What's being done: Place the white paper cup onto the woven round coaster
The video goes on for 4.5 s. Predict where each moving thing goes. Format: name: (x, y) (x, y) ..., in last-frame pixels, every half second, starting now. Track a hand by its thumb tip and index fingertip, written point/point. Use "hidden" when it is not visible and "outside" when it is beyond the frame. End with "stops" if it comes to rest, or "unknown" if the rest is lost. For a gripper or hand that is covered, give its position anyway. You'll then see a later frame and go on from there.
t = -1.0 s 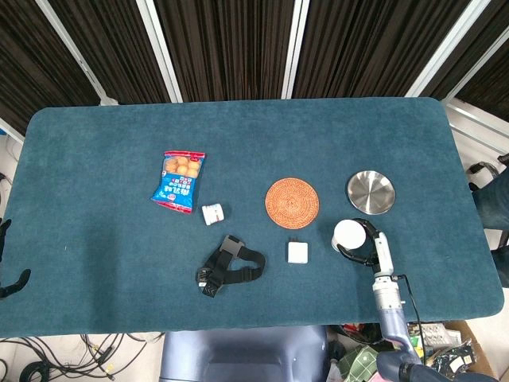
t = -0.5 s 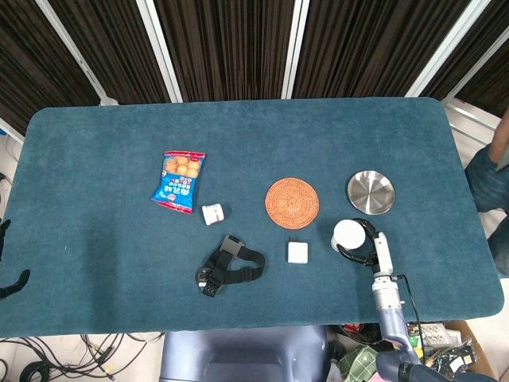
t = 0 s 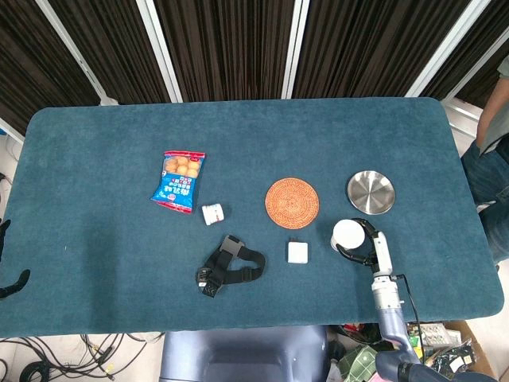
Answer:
white paper cup: (348, 236) (348, 234) (340, 223) (316, 200) (292, 193) (292, 197) (295, 197) stops
right robot hand: (336, 244)/(352, 219) (338, 243)/(352, 217) (330, 234)/(344, 206) (306, 213)/(317, 183) (283, 205)/(294, 176) (282, 208)/(295, 179) (289, 216)/(304, 173) (326, 231)/(337, 179) (379, 253)/(387, 197) (408, 279)/(416, 223)

